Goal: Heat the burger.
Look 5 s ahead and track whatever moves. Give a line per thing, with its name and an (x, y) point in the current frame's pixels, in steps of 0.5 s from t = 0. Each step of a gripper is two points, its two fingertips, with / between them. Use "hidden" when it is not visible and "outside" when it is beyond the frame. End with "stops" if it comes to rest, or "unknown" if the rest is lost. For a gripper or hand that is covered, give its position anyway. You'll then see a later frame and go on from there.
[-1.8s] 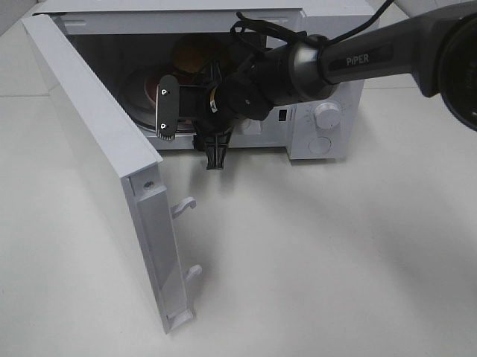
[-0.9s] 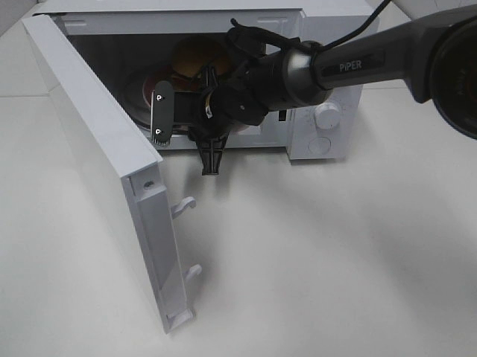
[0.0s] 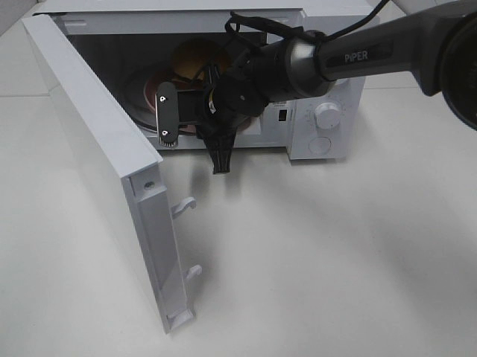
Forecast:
pink plate: (203, 100) (201, 104) (201, 111) (201, 116) (216, 132) (241, 151) (274, 174) (318, 202) (395, 210) (450, 200) (452, 202)
burger: (200, 71) (194, 77) (191, 86) (190, 92) (202, 108) (225, 125) (256, 144) (303, 167) (383, 174) (448, 164) (452, 172)
right gripper: (208, 110)/(209, 119) (211, 113)/(213, 122) (217, 121)/(219, 130) (229, 131)/(232, 140) (251, 149)/(254, 158) (281, 171)/(285, 181) (319, 196)/(324, 207) (365, 225)/(369, 236) (428, 233)/(431, 244) (460, 217)/(460, 227) (446, 210)/(444, 223)

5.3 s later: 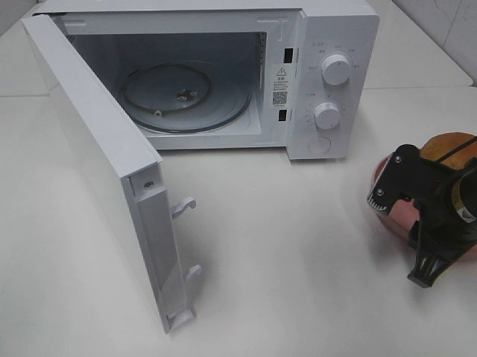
right gripper: (440, 205)/(435, 222) (421, 176)/(433, 194) (400, 159)/(430, 170) (450, 152)/(476, 162) outside outside outside outside outside outside outside

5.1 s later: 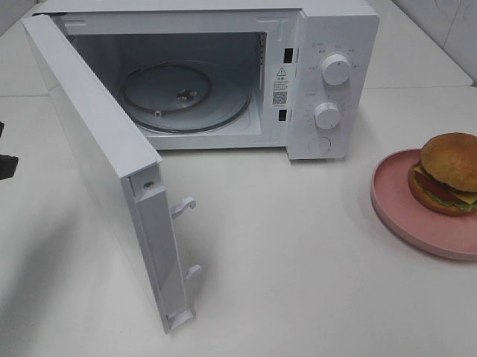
white microwave door: (109, 162) (109, 162) (146, 141) (170, 103) (174, 93) stops
left gripper: (2, 123)/(1, 131) (46, 121)/(44, 130) (91, 123)/(89, 132) (137, 102)/(135, 110) (175, 86)/(175, 93) (211, 73)/(213, 79) (246, 60)/(250, 65) outside outside outside outside

